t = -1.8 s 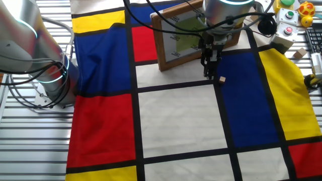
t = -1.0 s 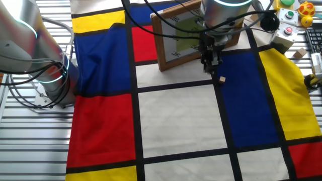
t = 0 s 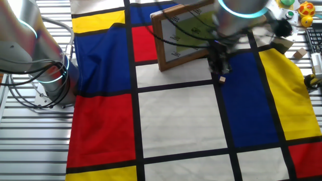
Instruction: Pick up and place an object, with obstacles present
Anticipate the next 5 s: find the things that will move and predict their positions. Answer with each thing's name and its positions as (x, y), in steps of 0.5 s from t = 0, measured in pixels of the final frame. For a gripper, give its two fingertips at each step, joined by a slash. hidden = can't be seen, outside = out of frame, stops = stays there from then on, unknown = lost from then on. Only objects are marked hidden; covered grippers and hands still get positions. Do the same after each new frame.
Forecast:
robot gripper: (210, 62)/(215, 74) (216, 68)/(222, 79) (220, 71)/(227, 83) (220, 72)/(228, 83) (220, 72)/(228, 83) (220, 72)/(228, 83) (220, 72)/(228, 83) (220, 72)/(228, 83) (228, 70)/(237, 82) (239, 68)/(251, 79) (236, 70)/(247, 81)

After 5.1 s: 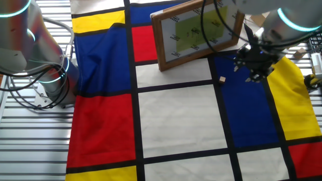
small wooden cube: (222, 80) (222, 80) (222, 80) (222, 80) (222, 80) (222, 80) (223, 80) (223, 80) (223, 80) (227, 80) (242, 86)
robot gripper: (235, 70)/(247, 81) (230, 73)/(241, 83) (230, 73)/(241, 83) (230, 74)/(242, 83) (224, 74)/(236, 82) (221, 75)/(233, 83) (219, 76)/(230, 84) (216, 77)/(227, 84) (219, 79)/(226, 83) (223, 79)/(229, 83) (238, 84)/(245, 89)

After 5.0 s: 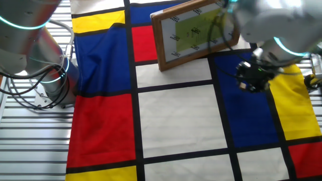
small wooden cube: (242, 86) (245, 80) (239, 61) (234, 53) (232, 52) (233, 52) (233, 52) (233, 52) hidden hidden hidden
robot gripper: (238, 84)/(245, 89) (240, 77)/(246, 84) (234, 58)/(239, 65) (230, 51)/(235, 58) (228, 50)/(233, 57) (229, 50)/(234, 57) (229, 50)/(234, 57) (229, 51)/(233, 57) outside outside outside

